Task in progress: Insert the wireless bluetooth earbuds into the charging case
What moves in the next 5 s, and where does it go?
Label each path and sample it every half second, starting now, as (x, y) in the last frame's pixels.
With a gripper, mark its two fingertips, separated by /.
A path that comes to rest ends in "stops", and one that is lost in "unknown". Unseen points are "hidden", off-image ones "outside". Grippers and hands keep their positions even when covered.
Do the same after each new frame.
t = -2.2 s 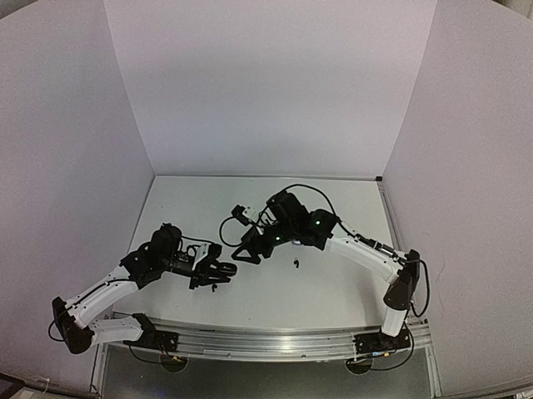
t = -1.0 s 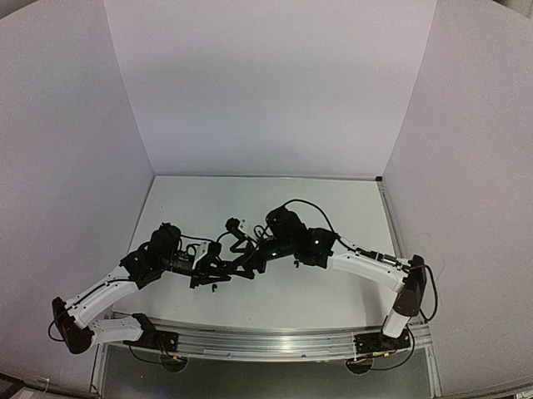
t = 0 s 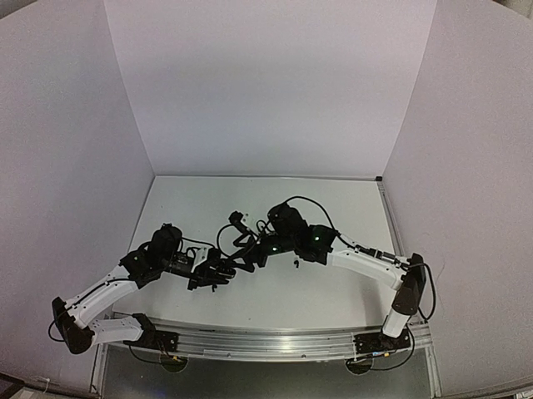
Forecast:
black charging case: (225, 270) (226, 267) (227, 265) (227, 264) (227, 263) (227, 262) (227, 259) (227, 258) (226, 258) (225, 261) (225, 262)
left gripper: (229, 272)/(229, 282) (230, 270)/(230, 280) (231, 268)/(231, 279) (232, 267)/(232, 278) (232, 266)/(232, 277) (232, 266)/(232, 277) (232, 263)/(232, 273) (232, 261)/(232, 272) (231, 261)/(231, 272) (230, 264)/(230, 274) (230, 265)/(230, 276)
right gripper: (222, 263)/(233, 243) (224, 256)/(234, 237) (225, 249)/(235, 232) (226, 253)/(232, 240) (227, 258)/(229, 250) (225, 258)/(228, 252) (225, 254)/(227, 249) (224, 253)/(227, 249) (224, 253)/(227, 248) (225, 257)/(227, 248) (222, 258)/(227, 244)

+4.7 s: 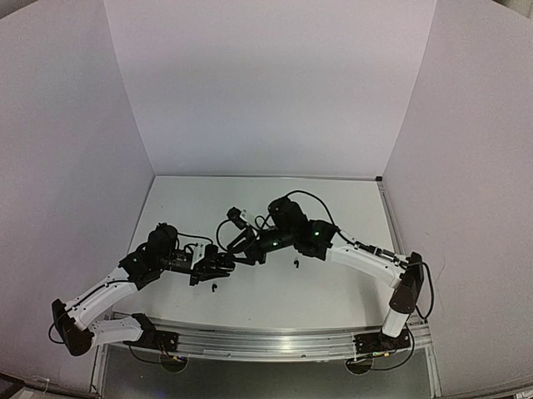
black earbud: (297, 263) (297, 263) (297, 263) (297, 263) (297, 263) (296, 264) (295, 265) (278, 264) (251, 261) (224, 259) (219, 259)
right gripper: (225, 259)/(227, 248) (221, 257)/(227, 241) (265, 219)/(269, 217) (286, 251)/(295, 250) (291, 264)/(301, 262) (291, 265)/(300, 263) (291, 265)/(298, 263) (276, 263)/(280, 262) (250, 262)/(253, 258) (223, 260)/(225, 255) (218, 259)/(219, 255)

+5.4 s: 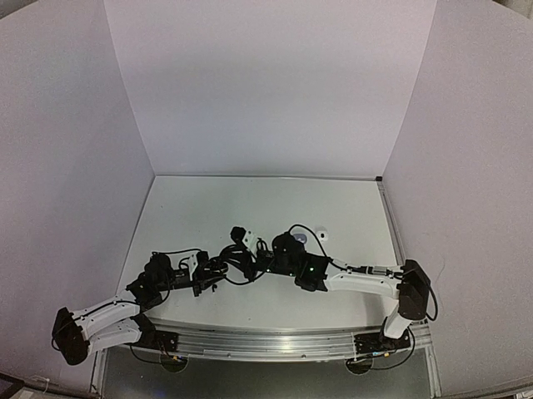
right gripper: (219, 259)/(221, 255) (217, 260)/(219, 256) (217, 261)/(219, 257) (219, 263)/(221, 259) (222, 265)/(223, 261) (224, 268)/(225, 265) (225, 268)/(226, 265) (221, 265)/(222, 262) (216, 264)/(217, 260) (215, 263)/(217, 259) (214, 259)/(216, 255)

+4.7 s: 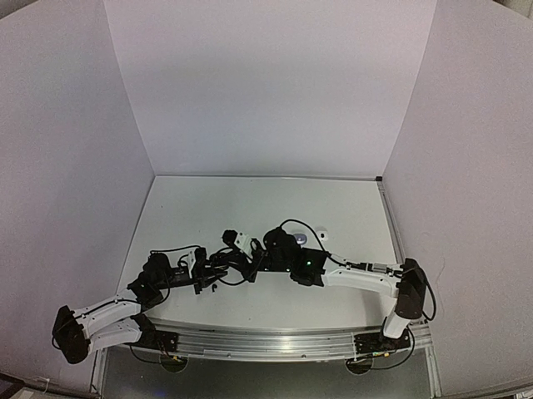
black charging case: (218, 262) (215, 259) (204, 249) (206, 258) (209, 267) (211, 275) (209, 269) (207, 262) stops
left gripper: (225, 263)/(227, 273) (221, 259)/(224, 268) (209, 249)/(213, 257) (212, 258)/(215, 267) (214, 268)/(216, 277) (216, 277)/(217, 286) (215, 272)/(216, 281) (212, 264)/(215, 273) stops
right gripper: (215, 263)/(217, 259) (214, 255)/(215, 251) (207, 238)/(218, 218) (208, 245)/(219, 224) (209, 251)/(220, 231) (211, 257)/(221, 237) (211, 253)/(222, 235) (214, 248)/(225, 235) (212, 250)/(221, 239) (209, 251)/(217, 244) (208, 254)/(214, 247)

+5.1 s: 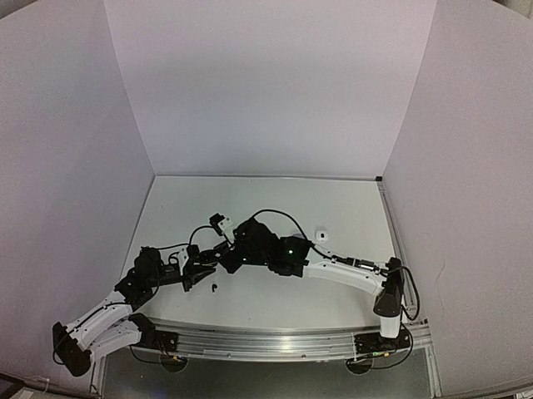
black charging case: (207, 259) (207, 259) (207, 257) (206, 256) (203, 254) (193, 247) (179, 241) (174, 240) stops
left gripper: (212, 260)/(216, 269) (212, 260)/(216, 269) (212, 259)/(215, 268) (211, 258)/(215, 267) (208, 256)/(213, 265) (198, 247)/(203, 257) (184, 242)/(190, 250) (179, 241)/(186, 248) stops
right gripper: (207, 254)/(213, 248) (206, 256)/(211, 250) (203, 255)/(208, 250) (200, 254)/(205, 249) (200, 252)/(204, 247) (210, 243)/(214, 241) (212, 267)/(217, 263) (212, 290)/(218, 283) stops

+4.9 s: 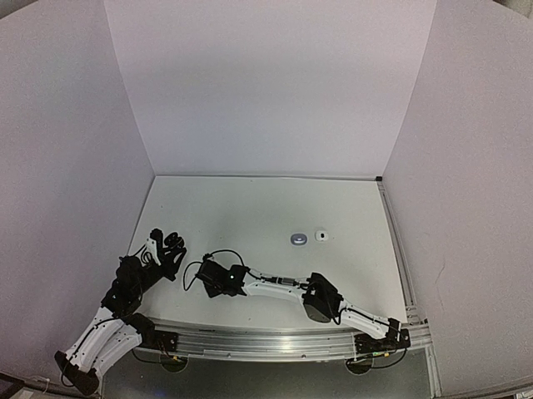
black charging case: (174, 241) (174, 241) (175, 241) (175, 242) (177, 242) (180, 242) (183, 241) (184, 240) stops
black earbud: hidden hidden hidden hidden hidden (202, 223) (180, 229) (178, 233) (177, 235) hidden hidden
left gripper: (179, 242)/(186, 249) (179, 242)/(186, 249) (180, 242)/(186, 249) (180, 243)/(187, 249) (183, 243)/(189, 250) (186, 243)/(192, 251) (188, 243)/(194, 251) (189, 242)/(195, 250) stops
right gripper: (211, 293)/(217, 287) (212, 293)/(217, 287) (214, 292)/(217, 288) (214, 290)/(217, 287) (209, 264)/(212, 260) (203, 230)/(205, 227) (179, 230)/(181, 227) (177, 234)/(179, 231) (177, 238)/(179, 234) (179, 240)/(182, 236) (182, 242)/(184, 238)

